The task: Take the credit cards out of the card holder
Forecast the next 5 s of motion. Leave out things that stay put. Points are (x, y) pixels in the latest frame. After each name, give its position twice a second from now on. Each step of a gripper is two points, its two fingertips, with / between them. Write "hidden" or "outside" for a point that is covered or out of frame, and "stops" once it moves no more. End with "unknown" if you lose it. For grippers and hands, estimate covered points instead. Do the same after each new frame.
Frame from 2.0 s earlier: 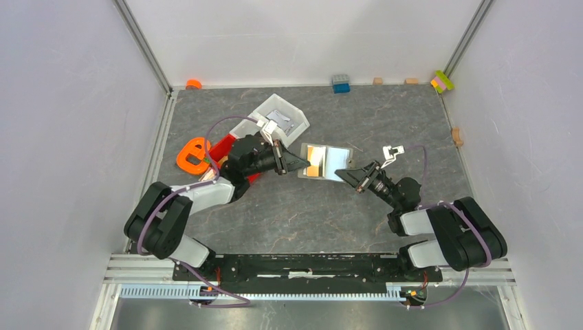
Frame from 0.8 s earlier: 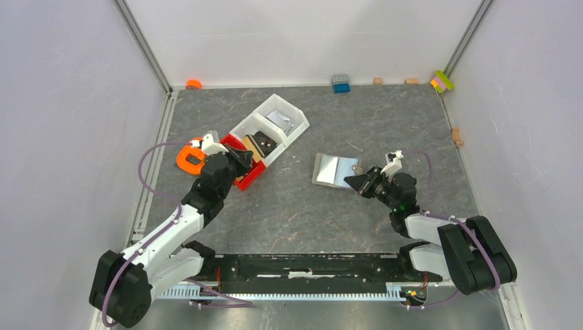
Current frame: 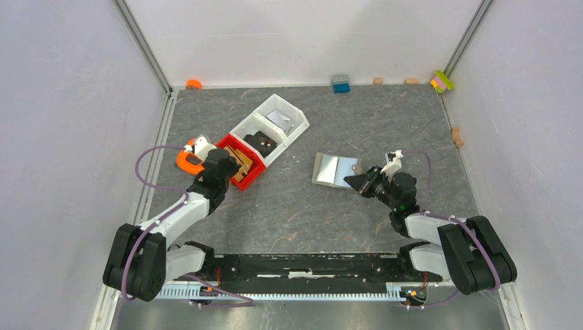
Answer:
grey card holder with clear sleeves: (335, 170) (335, 171) (332, 172) (330, 170) (330, 170) (330, 170) (329, 168) (328, 167) (327, 167) (325, 170) (322, 171)
robot's left gripper: (233, 158)/(233, 158) (225, 162)/(235, 154) (251, 153)/(268, 148) (284, 159)/(301, 158) (306, 166)/(325, 170) (317, 172)/(321, 173) (314, 170)/(314, 170) (319, 169)/(319, 169) (321, 172)/(321, 172) stops
robot's right gripper: (346, 178)/(347, 178) (346, 178)/(347, 178) (343, 179)/(344, 179) (342, 178)/(342, 178) (340, 177)/(341, 177) (339, 176)/(340, 176) (340, 173)/(343, 174) (340, 174)/(342, 174) (335, 173)/(336, 173) (331, 175)/(331, 175) (328, 176)/(329, 176)

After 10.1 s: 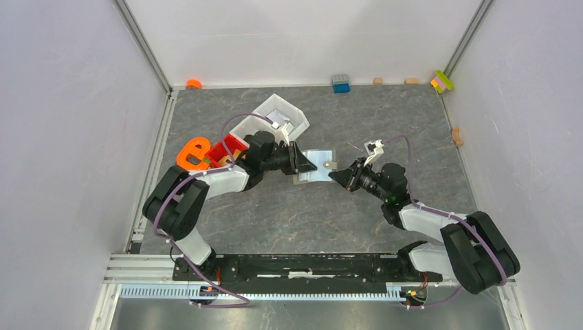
robot's left gripper: (315, 169)/(317, 168) (316, 170)/(319, 170) (321, 175)/(328, 175) (318, 174)/(321, 174) (312, 167)/(314, 167) (313, 167)/(315, 167) (315, 168)/(317, 167) (321, 172)/(324, 172) (324, 174)/(331, 175) (322, 174)/(325, 174) (317, 170)/(319, 170)

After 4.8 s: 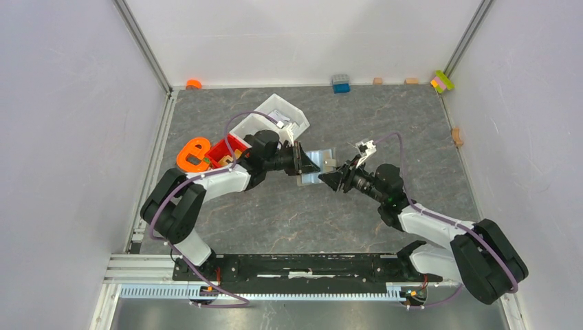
grey card holder with clear sleeves: (316, 167) (315, 168) (317, 178) (315, 176) (321, 170) (324, 173) (323, 177) (320, 176) (328, 174) (334, 173) (329, 172)
gold credit card: (327, 164) (326, 165) (329, 170) (325, 168) (332, 166) (336, 169) (334, 172) (331, 172) (339, 172) (345, 170) (340, 169)
robot's left gripper: (318, 170)/(319, 170) (315, 170)/(319, 170) (303, 165)/(319, 165) (308, 172)/(326, 172) (306, 171)/(321, 171) (296, 172)/(315, 172) (307, 172)/(325, 173) (304, 175)/(324, 176) (297, 176)/(316, 178) (302, 172)/(322, 174) (303, 168)/(319, 166)
robot's right gripper: (319, 175)/(326, 171) (329, 170)/(330, 169) (333, 176)/(334, 175) (328, 173)/(328, 173) (333, 171)/(333, 171) (340, 173)/(341, 173) (336, 172)/(336, 172) (333, 173)/(333, 173) (347, 171)/(347, 171) stops

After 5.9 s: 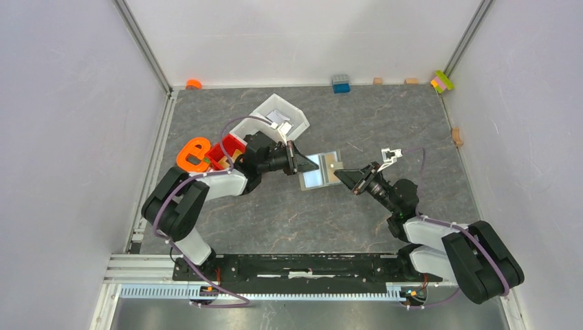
gold credit card: (332, 168) (330, 168) (328, 169) (326, 169) hidden hidden hidden hidden (320, 170) (314, 172) (310, 174)
robot's right gripper: (335, 171)/(336, 171) (333, 173)/(337, 171) (336, 171)/(337, 170) (332, 171)/(333, 171) (326, 171)/(327, 171) (325, 173)/(328, 172) (322, 174)/(330, 170) (315, 179)/(328, 173) stops

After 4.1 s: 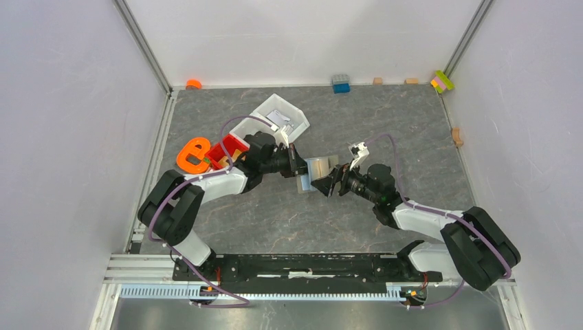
robot's left gripper: (314, 171)/(314, 171) (313, 172)/(313, 172) (312, 170)/(312, 170) (311, 170)/(311, 170) (311, 171)/(311, 171) (314, 170)/(314, 170) (319, 167)/(319, 167) (322, 166)/(322, 166) stops
robot's right gripper: (312, 182)/(326, 175) (310, 180)/(325, 174) (314, 178)/(330, 173) (325, 171)/(343, 169) (332, 171)/(351, 169) (330, 170)/(341, 167) (317, 179)/(327, 175) (318, 176)/(323, 173) (321, 174)/(325, 172) (324, 172)/(325, 171) (326, 173)/(326, 173)

